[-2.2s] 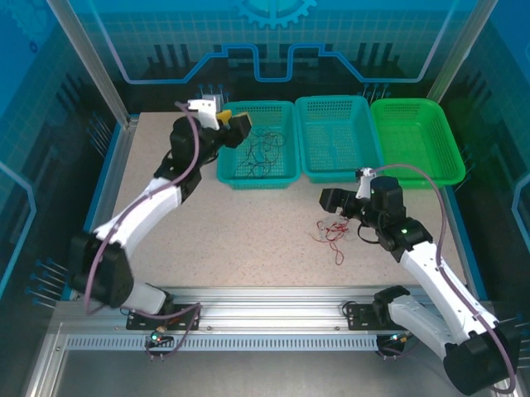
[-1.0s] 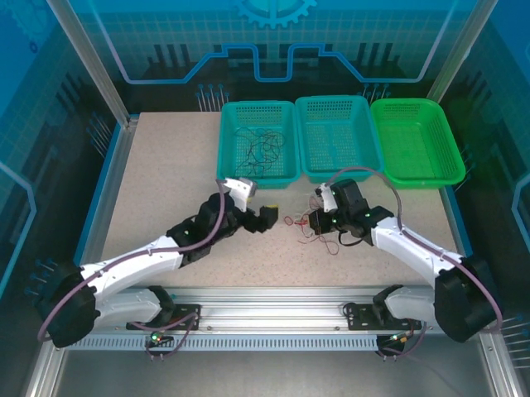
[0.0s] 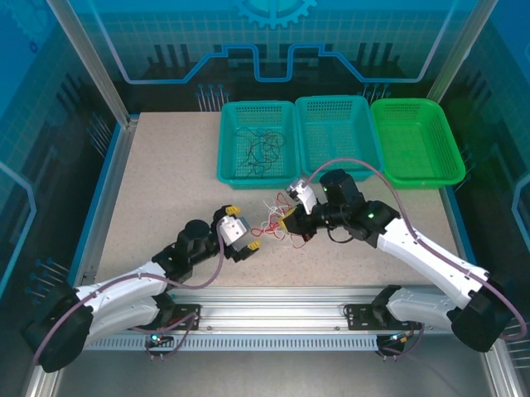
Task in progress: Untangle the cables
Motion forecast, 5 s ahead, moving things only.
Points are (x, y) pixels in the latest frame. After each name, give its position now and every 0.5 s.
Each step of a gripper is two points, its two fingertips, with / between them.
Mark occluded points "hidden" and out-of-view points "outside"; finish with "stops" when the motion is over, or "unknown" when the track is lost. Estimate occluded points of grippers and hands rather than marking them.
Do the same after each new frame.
white cable: (274, 218) (273, 209) (271, 201) (256, 191) (244, 201) (270, 183) (317, 141) (333, 144) (331, 155) stops
white cable: (277, 222) (297, 218) (316, 214) (345, 219) (348, 223) (349, 224) (349, 224) (349, 224) (349, 224) (349, 224) (342, 218)
white cable: (280, 220) (300, 218) (319, 215) (347, 220) (351, 224) (352, 225) (353, 225) (353, 225) (353, 225) (353, 225) (345, 219)
red cable: (289, 223) (309, 222) (328, 220) (353, 225) (358, 226) (361, 228) (364, 229) (364, 228) (364, 228) (363, 229) (356, 227)
red cable: (268, 227) (291, 221) (314, 216) (339, 218) (342, 221) (346, 223) (346, 223) (345, 222) (345, 222) (345, 222) (337, 215)
robot's left gripper: (241, 212)/(258, 239) (262, 197)/(274, 226) (271, 201)/(272, 204) (237, 179)/(237, 180) (232, 186)/(232, 186) (251, 167)/(252, 167) (312, 116)/(312, 116) (324, 119)/(334, 123) (310, 141)/(328, 152) (290, 159)/(309, 172) (278, 184)/(297, 197)
robot's right gripper: (281, 222)/(281, 221) (280, 222)/(280, 221) (289, 214)/(289, 213) (341, 213)/(345, 214) (346, 227)/(357, 231) (324, 202)/(344, 203) (354, 198)/(381, 203) (352, 202)/(380, 207) (348, 202)/(377, 207) (341, 203)/(367, 211) (337, 218)/(346, 221)

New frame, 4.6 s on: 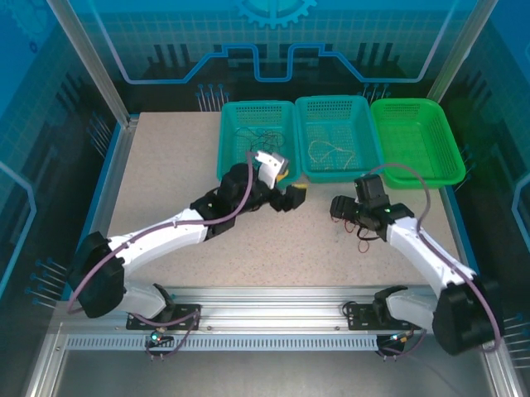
white cable: (349, 224) (341, 217) (331, 210) (317, 204) (307, 203) (305, 206) (288, 198) (261, 182) (249, 176) (266, 178) (293, 167)
white cable: (353, 225) (344, 219) (334, 212) (320, 207) (311, 208) (309, 214) (315, 216) (327, 216) (333, 214) stops
red cable: (363, 229) (355, 227) (346, 224) (335, 218) (325, 216) (318, 219) (319, 218) (327, 212) (325, 212) (315, 215) (315, 215)
red cable: (345, 222) (336, 214) (327, 207) (318, 202) (310, 203) (304, 215) (303, 221) stops
robot's left gripper: (287, 172)/(306, 186) (278, 184)/(297, 197) (279, 189)/(297, 204) (294, 202)/(305, 219) (300, 209)/(300, 210) (300, 209)/(300, 210) (302, 209)/(302, 210) (273, 195)/(273, 195) (239, 196)/(239, 197) (268, 176)/(268, 177) (306, 133)/(306, 133)
robot's right gripper: (337, 207)/(360, 213) (341, 218)/(343, 218) (331, 196)/(331, 196) (314, 191)/(315, 191) (318, 197)/(322, 197) (322, 213)/(338, 213) (292, 225)/(309, 217) (326, 212)/(330, 212) (324, 207)/(338, 211) (323, 189)/(348, 193) (325, 202)/(349, 207)

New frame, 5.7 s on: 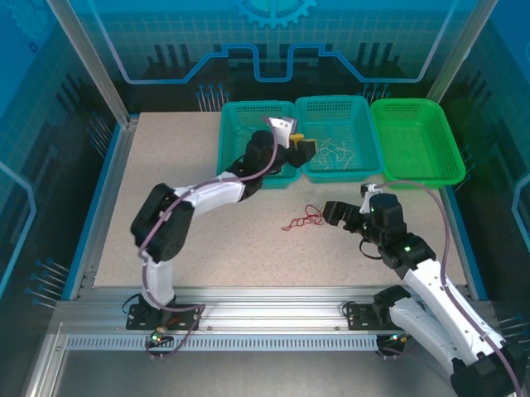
white cable: (330, 212) (327, 212) (324, 212) (314, 212) (302, 211) (291, 211) (287, 207) (287, 203) (282, 199) (240, 205) (251, 199)
red cable: (315, 215) (313, 215) (311, 216) (305, 218) (299, 222) (292, 225) stops
red cable: (301, 222) (300, 222) (299, 222) (293, 224) (286, 226) (278, 228) (277, 227) stops
robot's left gripper: (303, 137)/(315, 141) (266, 176)/(278, 184) (253, 191)/(268, 199) (245, 202)/(270, 204) (244, 216)/(268, 209) (256, 203)/(275, 207) (250, 198)/(266, 202) (270, 199)/(270, 199) (231, 193)/(232, 193) (229, 195)/(230, 195) (244, 187)/(244, 187)
robot's right gripper: (328, 205)/(353, 211) (318, 215)/(343, 221) (320, 222)/(326, 222) (308, 221)/(308, 220) (301, 230)/(301, 230) (299, 221)/(299, 221) (297, 214)/(297, 214) (298, 210)/(298, 210) (345, 197)/(346, 197) (323, 193)/(333, 194) (255, 218)/(270, 201)

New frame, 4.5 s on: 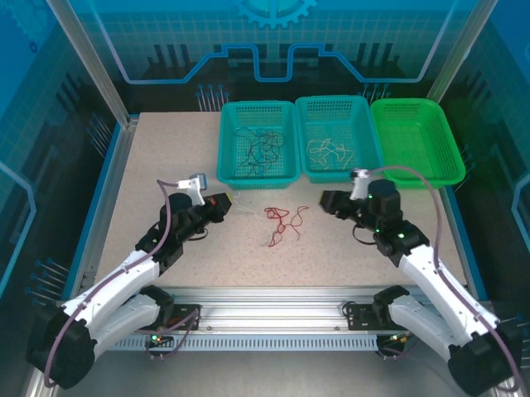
white cable: (240, 205) (251, 199) (278, 180) (324, 146) (332, 143) (325, 145) stops
red cable: (293, 222) (293, 222) (293, 222) (293, 222) (293, 222) (293, 222) (293, 222) (293, 222) (296, 220) (314, 204) (354, 168)
robot's left gripper: (229, 195)/(230, 195) (244, 187)/(245, 187) (245, 184)/(251, 184) (261, 197)/(272, 210) (263, 207)/(277, 219) (257, 206)/(276, 211) (254, 209)/(276, 212) (254, 208)/(276, 212) (250, 209)/(273, 210) (253, 217)/(275, 214) (268, 201)/(286, 205)
robot's right gripper: (321, 193)/(332, 194) (255, 218)/(270, 201) (260, 198)/(261, 198) (330, 130)/(331, 130) (334, 118)/(351, 124) (328, 158)/(346, 161) (300, 222)/(319, 223) (290, 212)/(308, 213) (304, 215)/(304, 215) (297, 203)/(297, 203) (370, 150)/(370, 150)

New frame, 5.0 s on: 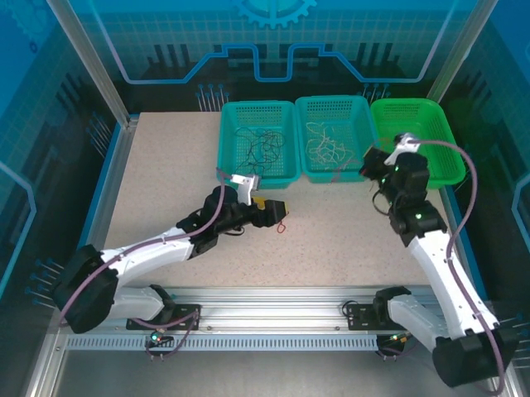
red cable: (354, 168) (409, 150) (405, 154) (409, 158) stops
red cable: (279, 218) (279, 218) (279, 218) (279, 218) (279, 218) (275, 219) (271, 215) (305, 196) (352, 171) (399, 147) (400, 146)
robot's left gripper: (268, 201)/(286, 205) (273, 202)/(288, 214) (269, 203)/(285, 216) (261, 201)/(282, 211) (252, 203)/(274, 212) (238, 213)/(259, 226) (237, 219)/(258, 231) (251, 205)/(270, 218) (252, 204)/(270, 218) (241, 202)/(264, 212) (181, 192)/(212, 191)
robot's right gripper: (372, 149)/(372, 149) (438, 140)/(438, 140) (426, 123)/(431, 145) (328, 156)/(347, 162) (276, 220)/(294, 212) (268, 218)/(274, 214) (276, 223)/(277, 223) (307, 179)/(307, 179) (412, 139)/(413, 140) (401, 135)/(412, 146) (359, 183)/(380, 187)

